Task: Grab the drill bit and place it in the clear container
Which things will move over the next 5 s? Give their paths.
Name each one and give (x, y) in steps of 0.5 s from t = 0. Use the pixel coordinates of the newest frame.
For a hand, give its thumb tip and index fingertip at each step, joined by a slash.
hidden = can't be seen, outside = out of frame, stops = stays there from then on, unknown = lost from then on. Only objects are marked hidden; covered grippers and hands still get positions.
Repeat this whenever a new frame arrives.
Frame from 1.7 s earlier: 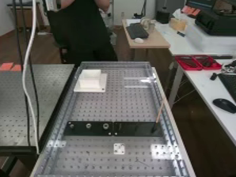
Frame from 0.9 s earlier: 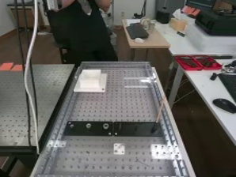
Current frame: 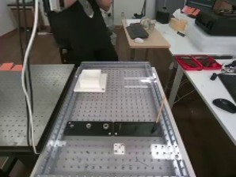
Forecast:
white and gray robot hand: (91, 17)/(140, 0) (92, 20)/(143, 1) (93, 22)/(146, 2) (93, 24)/(147, 4) (93, 25)/(146, 6) (95, 30)/(147, 11) (101, 39)/(149, 21) (107, 49)/(152, 30) (109, 71)/(150, 61) (110, 95)/(147, 97) (118, 107)/(145, 108)

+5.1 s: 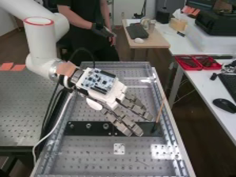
white and gray robot hand: (120, 109)/(145, 110) (127, 113)/(143, 110) (132, 119)/(146, 115) (135, 123)/(148, 118) (137, 124)/(149, 121) (138, 124)/(149, 121) (138, 125)/(148, 122) (137, 125)/(146, 123) (137, 125)/(144, 124) (137, 126)/(143, 125) (140, 123)/(146, 122)
human hand, in black glove on the left: (112, 32)/(115, 36) (114, 34)/(115, 38) (114, 36)/(116, 40) (115, 37)/(117, 41) (115, 38)/(117, 42) (115, 39)/(117, 43) (116, 39)/(117, 43) (116, 40)/(117, 43) (115, 40)/(117, 43) (116, 40)/(117, 43) (116, 37)/(118, 39)

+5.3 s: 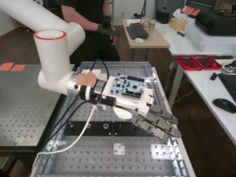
white and gray robot hand: (143, 118)/(150, 117) (145, 85)/(152, 83) (143, 62)/(151, 59) (143, 62)/(151, 59) (144, 62)/(150, 60) (143, 68)/(150, 65) (142, 74)/(149, 71) (141, 79)/(148, 77) (135, 77)/(154, 64) (128, 66)/(155, 50) (129, 44)/(166, 27)
human hand, in black glove on the left: (116, 32)/(118, 34) (118, 19)/(120, 19) (119, 15)/(121, 15) (119, 20)/(121, 19) (119, 24)/(121, 23) (118, 25)/(121, 26) (117, 27)/(120, 28) (117, 29)/(119, 31) (116, 22)/(121, 24) (112, 15)/(118, 17) outside
human hand, bare on the right: (111, 40)/(112, 46) (110, 39)/(112, 44) (110, 39)/(112, 44) (110, 39)/(112, 44) (110, 39)/(112, 44) (110, 39)/(113, 44) (110, 39)/(113, 44) (110, 39)/(113, 44) (124, 32)/(131, 31) (130, 32)/(137, 32) outside

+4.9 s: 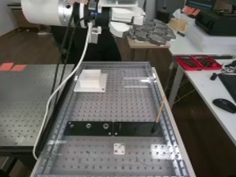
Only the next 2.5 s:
white and gray robot hand: (130, 45)/(166, 28) (127, 41)/(165, 24) (127, 42)/(166, 24) (126, 42)/(166, 25) (125, 43)/(164, 26) (124, 44)/(163, 26)

